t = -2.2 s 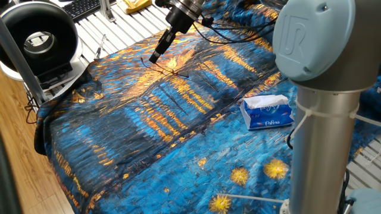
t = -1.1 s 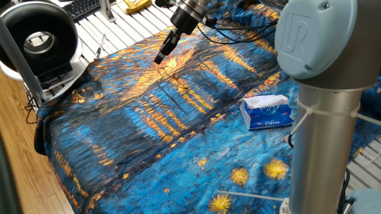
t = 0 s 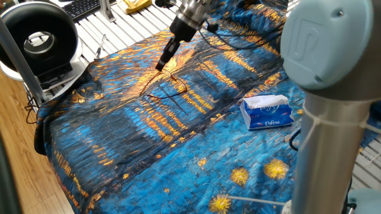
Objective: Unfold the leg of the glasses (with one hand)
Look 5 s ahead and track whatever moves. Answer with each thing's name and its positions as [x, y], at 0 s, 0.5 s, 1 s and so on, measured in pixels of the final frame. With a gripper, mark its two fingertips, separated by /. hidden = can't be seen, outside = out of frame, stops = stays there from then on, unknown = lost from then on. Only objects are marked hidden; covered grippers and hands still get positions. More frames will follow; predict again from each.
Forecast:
red-framed glasses: [165, 85] [165, 85] [165, 85] [165, 85] [165, 85] [165, 85] [165, 85] [166, 85] [172, 91] [177, 97] [178, 90]
gripper: [157, 69]/[158, 68] [156, 80]/[158, 78] [154, 86]/[158, 83] [149, 88]/[156, 85] [146, 90]/[154, 87] [144, 93]/[152, 90] [144, 96]/[151, 93] [147, 96]/[153, 93] [149, 94]/[152, 93] [154, 91]/[154, 90] [156, 80]/[156, 80]

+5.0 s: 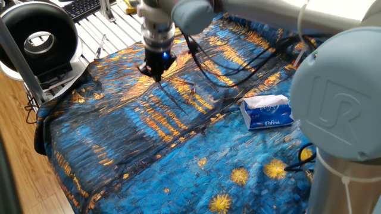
red-framed glasses: [178, 90] [171, 81] [165, 72] [156, 60] [149, 52] [144, 48] [143, 48] [144, 49] stops
gripper: [156, 80]/[156, 80] [149, 69]/[150, 68] [143, 59]/[144, 58] [134, 46]/[135, 46] [128, 35]/[128, 34] [123, 29]/[123, 29] [121, 29]/[121, 28] [122, 29]/[122, 29] [124, 32]/[124, 32] stops

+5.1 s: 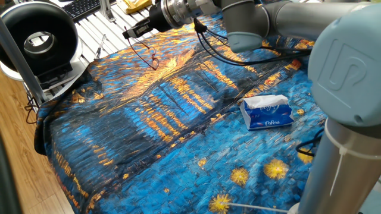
red-framed glasses: [144, 51] [144, 51] [144, 51] [144, 52] [144, 53] [145, 53] [145, 53] [145, 53] [143, 57] [139, 65] [135, 73]
gripper: [124, 30]/[124, 30] [124, 30]/[124, 30] [125, 31]/[125, 30] [125, 30]/[126, 30] [125, 30]/[126, 30] [126, 33]/[127, 33] [126, 33]/[127, 33] [125, 33]/[128, 32] [125, 40]/[131, 35] [134, 47]/[138, 43] [158, 55]/[159, 55]

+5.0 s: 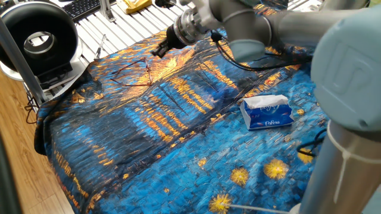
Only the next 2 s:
gripper: [154, 53]/[154, 53] [178, 62]/[178, 62] [188, 63]/[188, 63] [197, 62]/[197, 62] [202, 68]/[202, 67]

